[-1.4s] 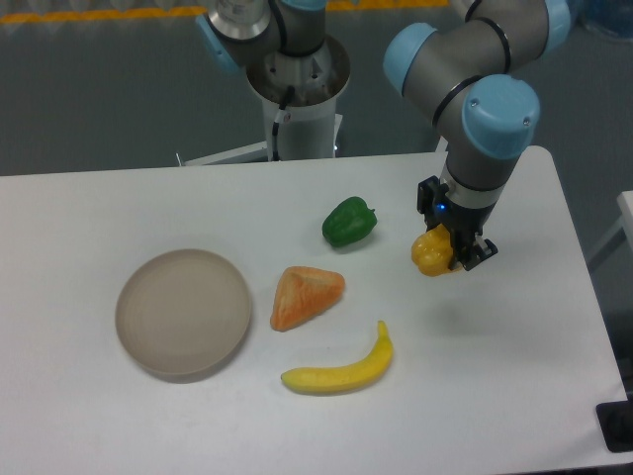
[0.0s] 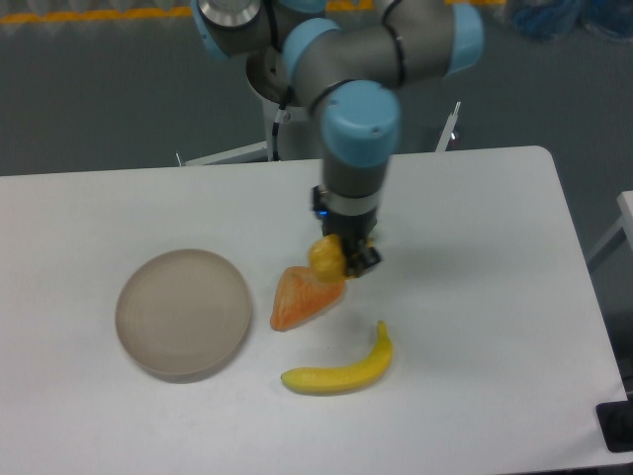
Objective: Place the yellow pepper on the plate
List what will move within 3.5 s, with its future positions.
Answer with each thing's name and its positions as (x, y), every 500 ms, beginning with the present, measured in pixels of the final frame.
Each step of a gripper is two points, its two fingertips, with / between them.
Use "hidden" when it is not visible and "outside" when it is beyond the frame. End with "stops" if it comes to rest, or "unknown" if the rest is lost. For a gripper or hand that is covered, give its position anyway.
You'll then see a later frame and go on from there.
yellow pepper: (329, 257) (239, 275) (198, 288) (182, 297) (178, 304) (177, 311) stops
gripper: (335, 258)/(335, 257) (235, 276)/(235, 275) (199, 286)/(198, 285) (186, 296)/(183, 291) (191, 321)/(176, 292) (188, 323)/(165, 279) (252, 316)/(220, 275) (351, 288)/(320, 246)

